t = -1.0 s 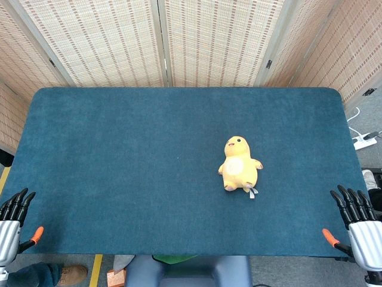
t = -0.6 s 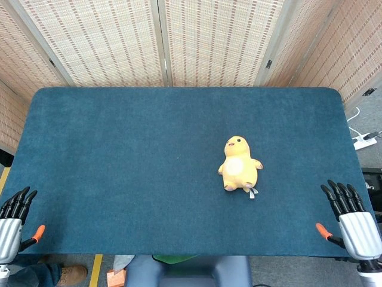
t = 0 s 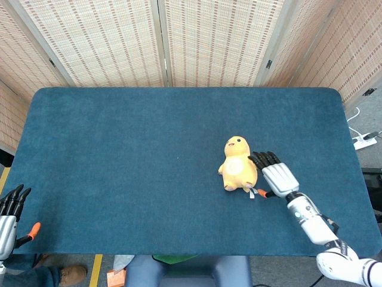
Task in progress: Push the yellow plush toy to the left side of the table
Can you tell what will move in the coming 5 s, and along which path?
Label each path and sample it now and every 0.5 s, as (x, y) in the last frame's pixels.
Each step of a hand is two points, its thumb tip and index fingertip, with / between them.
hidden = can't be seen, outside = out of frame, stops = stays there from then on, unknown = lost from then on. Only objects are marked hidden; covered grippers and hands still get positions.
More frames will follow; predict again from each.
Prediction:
yellow plush toy: (239, 166) (235, 166) (190, 185) (169, 194) (170, 195) (175, 195) (176, 194) (175, 194) (166, 194) (145, 195) (126, 189)
left robot hand: (39, 224)/(30, 188) (35, 224)/(26, 189) (31, 222)/(20, 188) (28, 225)/(15, 189) (44, 226)/(34, 191) (98, 233)/(97, 198) (159, 237)/(173, 206) (180, 224)/(196, 198) (170, 218)/(183, 196) (146, 223)/(157, 207) (127, 216)/(138, 202)
right robot hand: (258, 190)/(248, 157) (241, 189)/(229, 162) (200, 203)/(185, 179) (178, 212)/(160, 189) (201, 214)/(183, 181) (268, 216)/(267, 175) (322, 222)/(340, 180) (333, 226)/(354, 183) (330, 228)/(350, 185) (321, 232)/(336, 189) (307, 241)/(315, 198)

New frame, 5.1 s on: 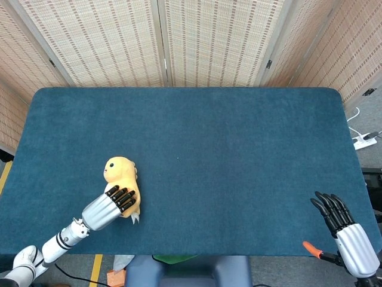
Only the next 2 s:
yellow plush toy: (122, 188) (108, 190) (111, 186) (118, 191) (118, 191)
left robot hand: (124, 214)/(135, 201) (111, 213)/(122, 200) (108, 211)/(125, 188) (99, 217)/(112, 193) (53, 231)/(50, 198)
right robot hand: (304, 243)/(311, 200) (298, 245)/(303, 202) (299, 248)/(304, 204) (300, 252)/(304, 209) (307, 243)/(313, 202)

